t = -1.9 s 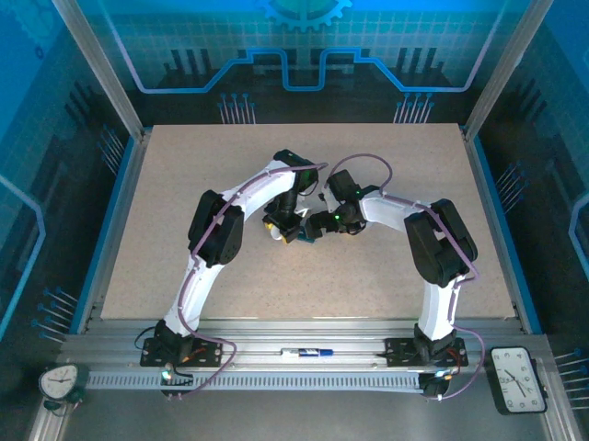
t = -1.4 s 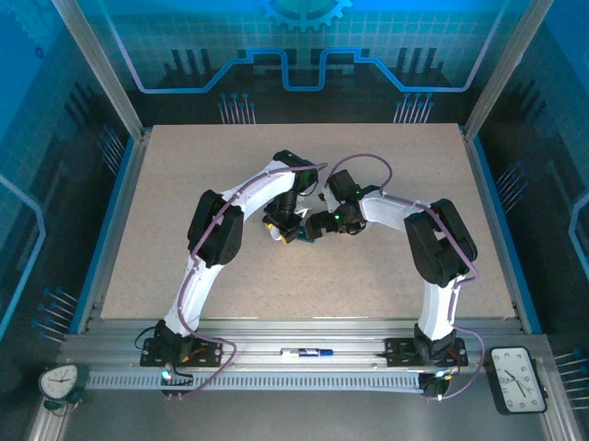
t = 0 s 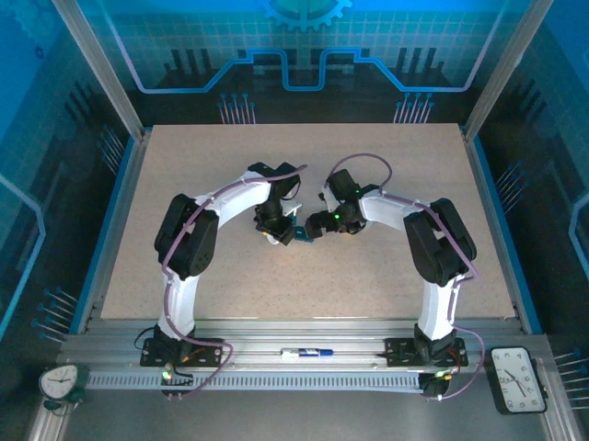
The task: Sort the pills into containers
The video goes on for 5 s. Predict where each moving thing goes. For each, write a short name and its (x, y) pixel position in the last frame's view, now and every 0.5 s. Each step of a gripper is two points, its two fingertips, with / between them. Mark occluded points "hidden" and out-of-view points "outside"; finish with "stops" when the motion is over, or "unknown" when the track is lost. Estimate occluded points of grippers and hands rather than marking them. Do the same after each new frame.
white pill bottle: (277, 235) (278, 235) (279, 235) (283, 232) (288, 212) (291, 187) (291, 150) (296, 143) (302, 146) (308, 148) (309, 149)
robot's left gripper: (272, 238)/(283, 244) (273, 240)/(284, 245) (273, 240)/(284, 245) (276, 242)/(287, 246) (282, 220)/(292, 226) (287, 195)/(298, 201) (289, 149)/(301, 158) (298, 131)/(309, 141) (305, 145)/(316, 155) (308, 149)/(318, 159) (309, 150)/(319, 160)
robot's right gripper: (312, 234)/(339, 229) (312, 234)/(339, 229) (312, 234)/(339, 229) (312, 234)/(338, 229) (312, 233)/(338, 229) (314, 225)/(341, 221) (341, 205)/(371, 205) (355, 209)/(384, 211) (355, 222)/(380, 223) (355, 223)/(374, 223) (357, 224)/(374, 223)

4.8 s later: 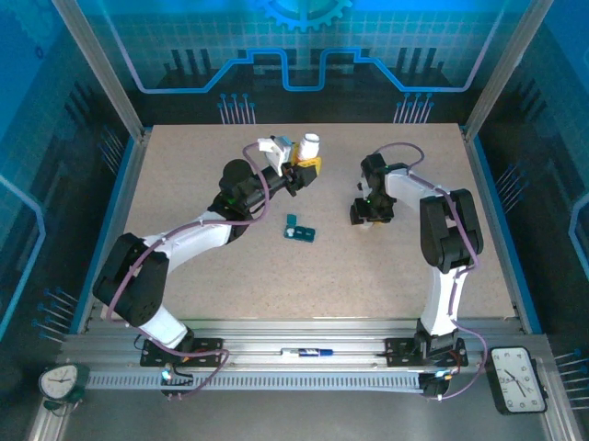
white pill bottle: (308, 149) (309, 150) (310, 151) (311, 152) (312, 155) (314, 163) (315, 171) (311, 169) (315, 183) (315, 191) (315, 193)
white bottle cap: (365, 222) (365, 223) (364, 224) (363, 224) (362, 223) hidden hidden hidden (343, 172) (330, 181) (325, 186)
robot's left gripper: (309, 150)/(319, 160) (309, 150)/(319, 160) (310, 152)/(319, 162) (311, 153)/(320, 163) (312, 154)/(321, 164) (315, 165)/(323, 175) (316, 170)/(324, 181) (311, 165)/(319, 176) (316, 182)/(323, 193) (316, 189)/(323, 200) (317, 191)/(323, 203)
robot's right gripper: (357, 224)/(373, 223) (358, 226)/(372, 224) (355, 226)/(372, 224) (357, 226)/(371, 224) (358, 224)/(368, 223) (354, 195)/(365, 195) (355, 173)/(366, 172) (354, 169)/(365, 168) (336, 173)/(346, 171) (325, 184)/(336, 181) (320, 188)/(330, 185)

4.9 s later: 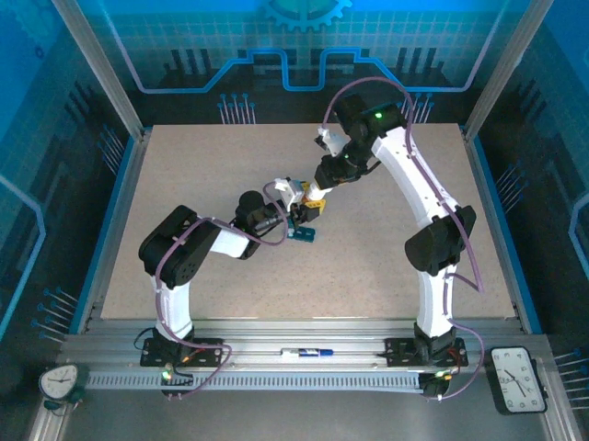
white pill bottle: (315, 192) (316, 195) (317, 198) (317, 199) (317, 197) (318, 194) (318, 191) (321, 176) stops
white bottle cap: (325, 186) (323, 189) (324, 191) (324, 193) (324, 190) (323, 187) (323, 184) (324, 168) stops
robot's left gripper: (317, 190)/(323, 202) (318, 193)/(324, 205) (319, 197)/(325, 208) (318, 198)/(324, 209) (318, 195)/(324, 207) (319, 195)/(325, 206) (318, 191)/(324, 203) (323, 178)/(328, 189) stops
robot's right gripper: (320, 188)/(331, 186) (319, 190)/(329, 188) (318, 196)/(329, 193) (317, 197)/(328, 195) (312, 195)/(327, 194) (307, 191)/(328, 191) (328, 164)/(351, 165) (335, 154)/(354, 151) (319, 162)/(338, 154) (317, 167)/(334, 159) (317, 166)/(330, 160)

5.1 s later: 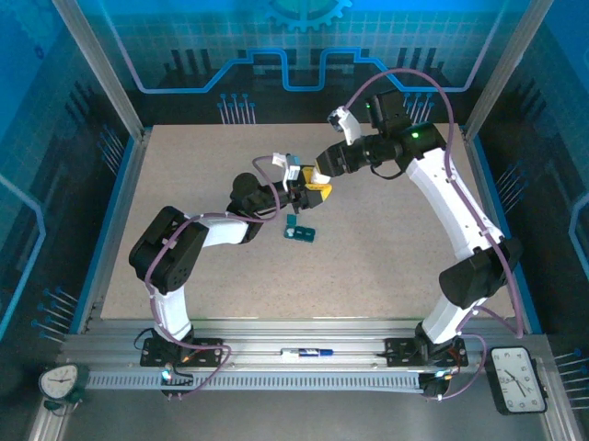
robot's right gripper: (317, 166)/(329, 160) (316, 167)/(325, 162) (315, 168)/(324, 163) (314, 167)/(325, 165) (313, 165)/(326, 165) (307, 168)/(330, 167) (318, 154)/(344, 150) (313, 162)/(332, 152) (314, 168)/(329, 160) (315, 168)/(324, 163) (310, 165)/(324, 164)

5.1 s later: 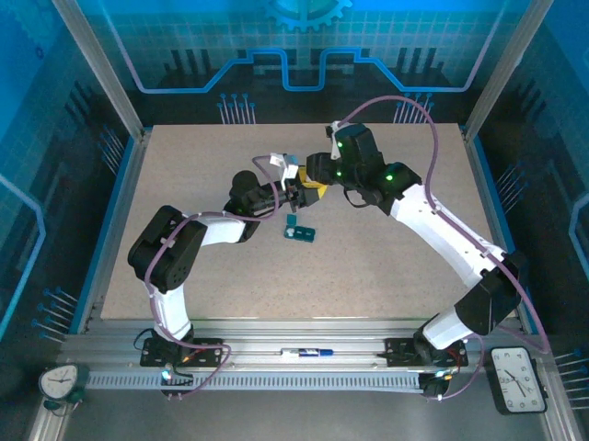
robot's right gripper: (310, 165)/(324, 164) (310, 170)/(335, 170) (323, 157)/(348, 155) (323, 151)/(345, 140) (320, 158)/(341, 146) (310, 162)/(329, 151) (311, 163)/(326, 154) (312, 164)/(325, 155) (312, 166)/(321, 160) (314, 168)/(324, 166) (309, 169)/(331, 167)

